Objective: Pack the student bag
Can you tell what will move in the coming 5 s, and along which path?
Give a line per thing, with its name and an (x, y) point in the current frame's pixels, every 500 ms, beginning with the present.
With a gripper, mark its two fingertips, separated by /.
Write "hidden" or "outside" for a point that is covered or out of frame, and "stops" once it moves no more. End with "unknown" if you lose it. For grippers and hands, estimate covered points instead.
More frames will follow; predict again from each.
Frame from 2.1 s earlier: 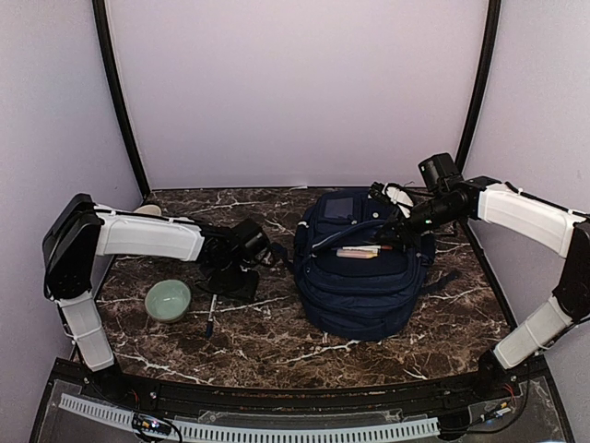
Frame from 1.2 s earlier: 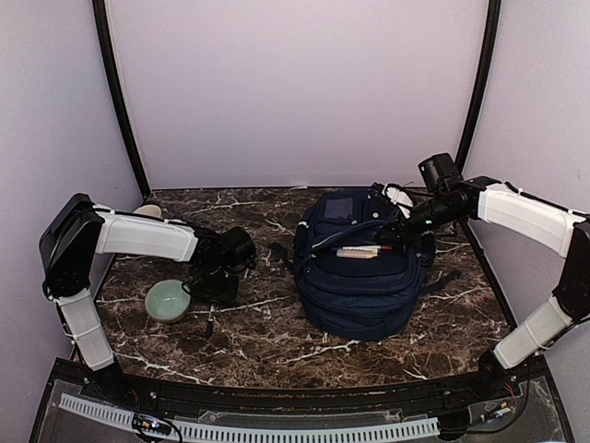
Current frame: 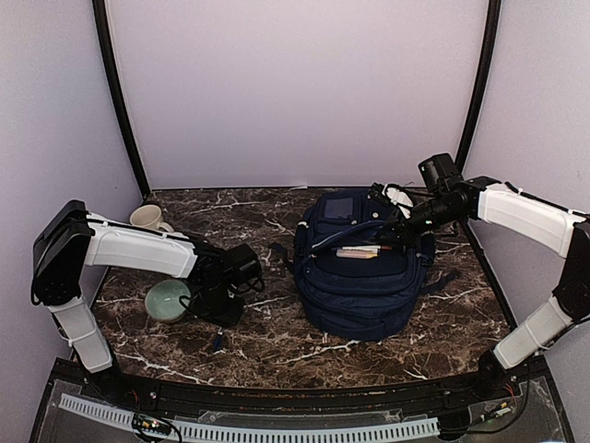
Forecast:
white marker with blue cap: (221, 330) (254, 302) hidden hidden hidden hidden hidden (369, 257) stops
left gripper: (218, 324)/(226, 325) (253, 296)/(259, 298) (318, 272)/(323, 275) (362, 262)/(367, 265) (363, 263)/(372, 266) (332, 263)/(345, 267) (262, 253)/(277, 254) (206, 245)/(222, 245) (203, 248)/(216, 253) (206, 254)/(217, 261) (212, 255)/(217, 260)

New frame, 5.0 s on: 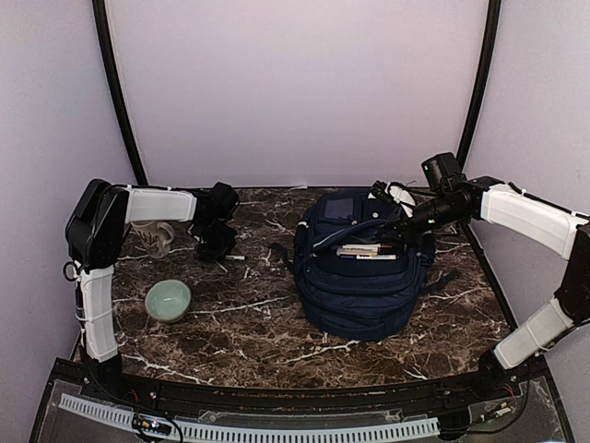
white marker with black cap: (222, 257) (228, 251) (255, 285) (253, 316) (253, 314) hidden hidden hidden hidden (361, 265) (361, 267)
left gripper: (213, 255)/(217, 260) (221, 249)/(220, 254) (250, 281)/(256, 281) (251, 310)/(257, 312) (252, 309)/(258, 311) (289, 284)/(295, 286) (342, 271)/(348, 273) (356, 270)/(364, 273) (331, 278)/(342, 282) (291, 270)/(298, 278) (285, 256)/(286, 265)
right gripper: (379, 232)/(381, 236) (379, 232)/(381, 236) (379, 232)/(381, 236) (378, 233)/(380, 237) (378, 233)/(380, 237) (377, 233)/(379, 238) (377, 234)/(379, 238) (377, 234)/(379, 239) (377, 237)/(379, 242) (383, 240)/(387, 248) (406, 240)/(412, 252)

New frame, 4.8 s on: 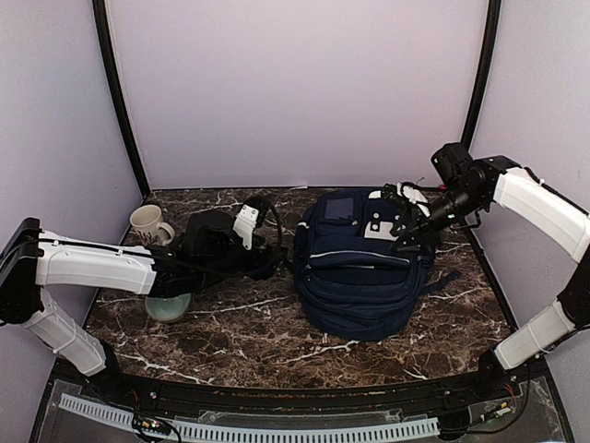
navy blue backpack: (361, 264) (361, 264) (359, 254) (359, 251) (360, 251) (360, 251) (360, 251) (358, 250) (356, 249) stops
left gripper: (281, 254)/(282, 264) (289, 259)/(290, 266) (298, 272)/(299, 279) (303, 271)/(302, 280) (314, 276)/(312, 283) (317, 279)/(316, 283) (320, 287)/(319, 291) (346, 292)/(344, 296) (371, 302)/(369, 305) (388, 315)/(385, 319) (374, 305)/(372, 309)
right gripper: (392, 237)/(397, 250) (425, 244)/(431, 254) (410, 239)/(416, 245) (397, 210)/(402, 215) (364, 238)/(370, 243) (359, 243)/(364, 247) (359, 243)/(364, 248) (360, 242)/(365, 247) (367, 239)/(372, 244) (377, 235)/(383, 241) (408, 239)/(415, 245)

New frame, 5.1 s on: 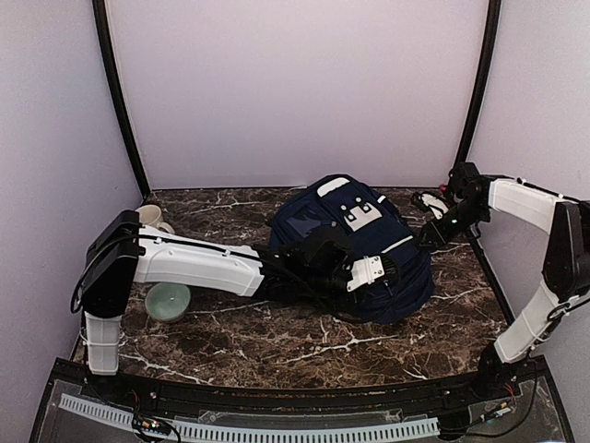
navy blue backpack: (353, 247) (353, 247) (356, 242) (358, 238) (358, 237) (358, 237) (358, 237) (358, 238) (355, 244) (345, 252) (336, 260)
left gripper: (369, 301)/(367, 305) (379, 297)/(377, 302) (384, 282)/(382, 286) (389, 274)/(387, 279) (389, 272)/(387, 277) (389, 271)/(387, 276) (388, 271)/(386, 276) (385, 276)/(383, 280) (375, 287)/(373, 292) (359, 296)/(357, 301) (343, 306)/(341, 310)
right gripper: (417, 240)/(424, 246) (418, 253)/(423, 257) (413, 259)/(419, 263) (408, 263)/(414, 268) (407, 265)/(412, 269) (407, 262)/(413, 267) (407, 261)/(412, 265) (407, 262)/(412, 267) (406, 269)/(412, 274) (396, 279)/(402, 284) (386, 289)/(392, 294)

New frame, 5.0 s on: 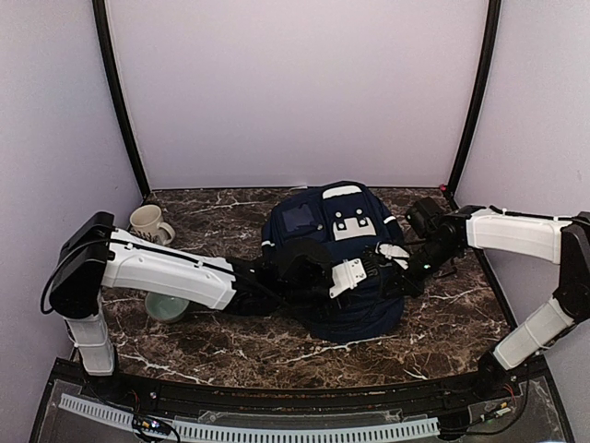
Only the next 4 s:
left gripper: (342, 306)/(339, 311) (353, 310)/(350, 315) (351, 312)/(348, 316) (343, 315)/(341, 320) (341, 316)/(338, 321) (336, 313)/(333, 320) (320, 278)/(316, 289) (280, 217)/(275, 234) (253, 198)/(246, 221)
right gripper: (385, 290)/(391, 294) (388, 289)/(393, 294) (394, 284)/(400, 288) (398, 275)/(404, 279) (397, 265)/(404, 268) (400, 257)/(411, 260) (406, 229)/(423, 236) (406, 185)/(424, 203) (410, 173)/(421, 195)

